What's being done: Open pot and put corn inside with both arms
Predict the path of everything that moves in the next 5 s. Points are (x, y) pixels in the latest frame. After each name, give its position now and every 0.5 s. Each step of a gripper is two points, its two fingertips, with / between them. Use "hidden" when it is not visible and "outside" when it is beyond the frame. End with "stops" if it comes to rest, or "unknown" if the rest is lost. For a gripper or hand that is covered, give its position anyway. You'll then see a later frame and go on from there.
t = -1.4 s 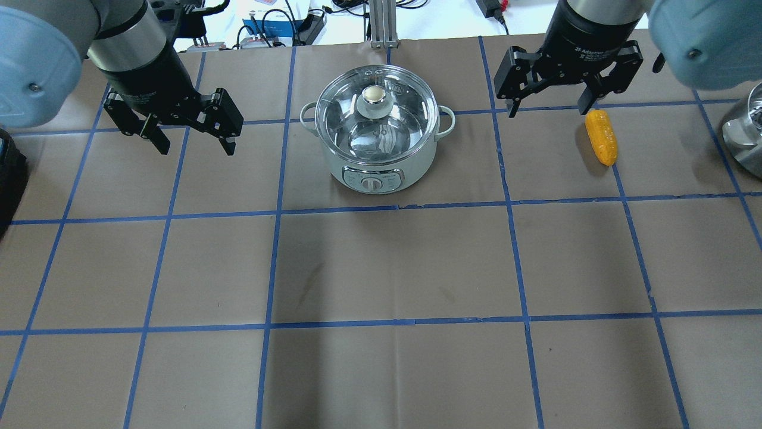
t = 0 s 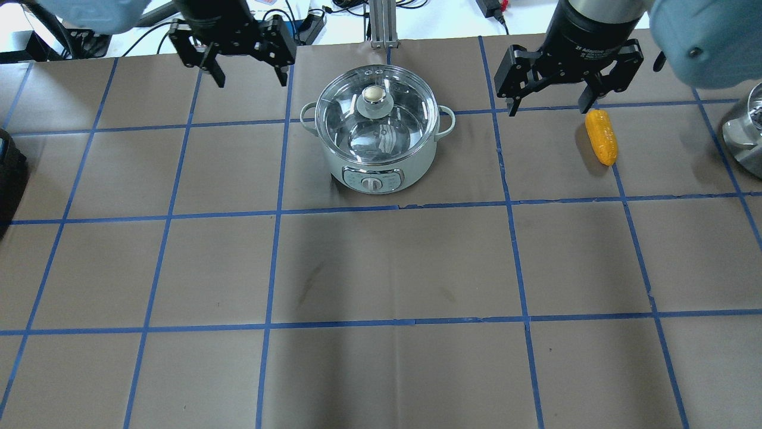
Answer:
glass pot lid: (376, 112) (376, 112) (376, 112) (376, 112) (377, 112) (376, 112) (346, 106) (268, 104) (240, 132) (225, 150) (229, 154)
robot's left gripper: (231, 84)/(288, 83) (330, 80)/(379, 74) (352, 88)/(399, 82) (353, 93)/(399, 88) (356, 97)/(397, 92) (365, 99)/(389, 96) (343, 85)/(368, 82) (240, 83)/(265, 82) (199, 116)/(220, 116) (213, 141)/(233, 142) (202, 139)/(235, 140)
robot's right gripper: (514, 110)/(579, 108) (513, 110)/(579, 108) (513, 110)/(578, 107) (513, 109)/(578, 107) (513, 109)/(579, 107) (514, 109)/(579, 107) (514, 109)/(579, 107) (541, 91)/(606, 89) (586, 81)/(637, 79) (592, 105)/(631, 104) (586, 131)/(619, 130)

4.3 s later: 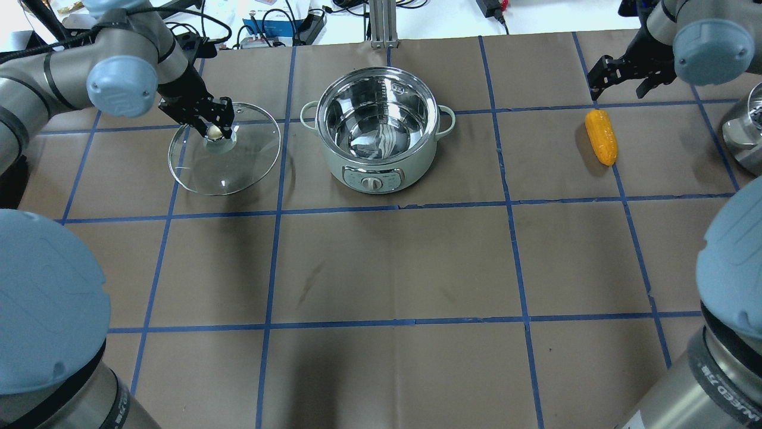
glass pot lid: (224, 148) (227, 152) (231, 157) stops
yellow corn cob: (601, 136) (604, 135) (606, 133) (595, 129) (500, 107) (413, 90) (374, 101) (377, 114) (380, 126) stops
robot's left gripper: (208, 134)/(228, 135) (211, 144)/(236, 145) (185, 128)/(226, 128) (156, 122)/(209, 120) (147, 134)/(205, 132) (139, 135)/(199, 133) stops
robot's right gripper: (596, 95)/(639, 94) (586, 121)/(622, 120) (593, 136)/(615, 135) (599, 122)/(615, 122) (523, 75)/(541, 73) (400, 84)/(418, 84) (369, 97)/(386, 97) (372, 121)/(389, 121) (362, 112)/(401, 113) (412, 78)/(463, 78) (514, 125)/(575, 126)

